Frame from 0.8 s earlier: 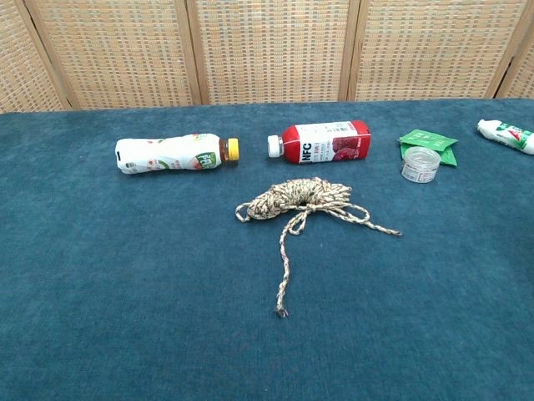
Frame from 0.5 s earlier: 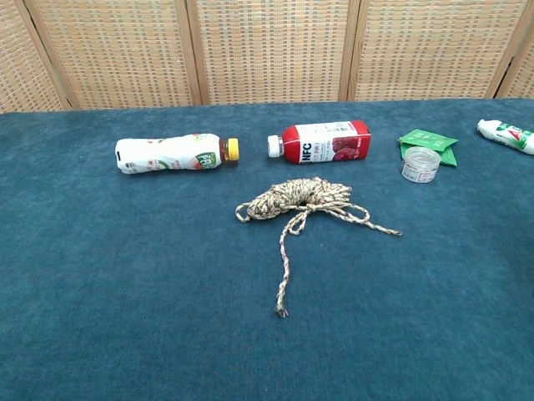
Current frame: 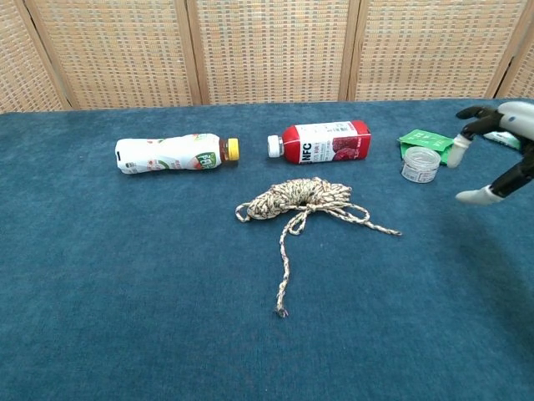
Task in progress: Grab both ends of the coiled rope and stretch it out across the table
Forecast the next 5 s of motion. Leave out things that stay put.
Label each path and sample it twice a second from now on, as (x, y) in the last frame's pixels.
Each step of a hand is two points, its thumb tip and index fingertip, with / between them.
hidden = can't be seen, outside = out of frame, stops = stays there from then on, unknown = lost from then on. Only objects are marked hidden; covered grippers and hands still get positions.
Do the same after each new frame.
left robot hand: outside outside outside outside outside outside (60, 223)/(117, 153) (178, 262)/(226, 220) (225, 286)/(267, 252) (251, 303)/(290, 275) (267, 308)/(299, 288)
right robot hand: (458, 197)/(451, 165) (395, 232)/(393, 208) (391, 235)/(390, 218) (388, 234)/(387, 221) (386, 234)/(388, 226) (386, 227)/(387, 220) (382, 220)/(382, 213) (374, 219)/(374, 212) (375, 216)/(375, 209) (377, 219)/(376, 212) (380, 219)/(380, 212)

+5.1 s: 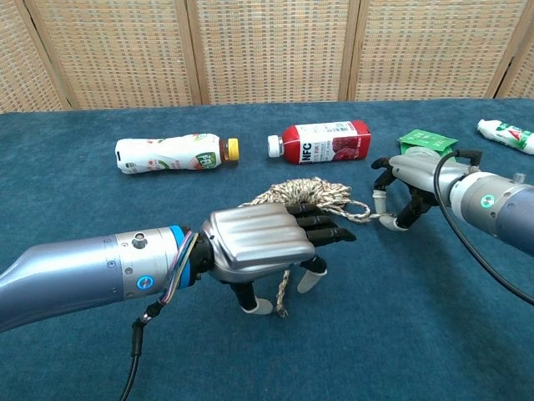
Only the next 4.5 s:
coiled beige rope: (302, 205) (302, 205) (302, 205) (302, 204) (302, 202) (304, 199) (304, 199) (301, 201) (310, 216) (312, 220)
left robot hand: (270, 308)/(300, 290) (278, 308)/(298, 296) (279, 307)/(293, 298) (279, 302)/(288, 296) (254, 273)/(260, 268) (167, 215)/(172, 209) (56, 169)/(60, 163) (36, 169)/(39, 163) (27, 182)/(62, 108) outside
right robot hand: (381, 219)/(381, 212) (385, 220)/(384, 214) (386, 222)/(386, 216) (387, 224)/(387, 217) (391, 216)/(391, 210) (421, 200)/(420, 193) (491, 189)/(489, 182) (528, 191)/(525, 184) (528, 195)/(514, 120) outside

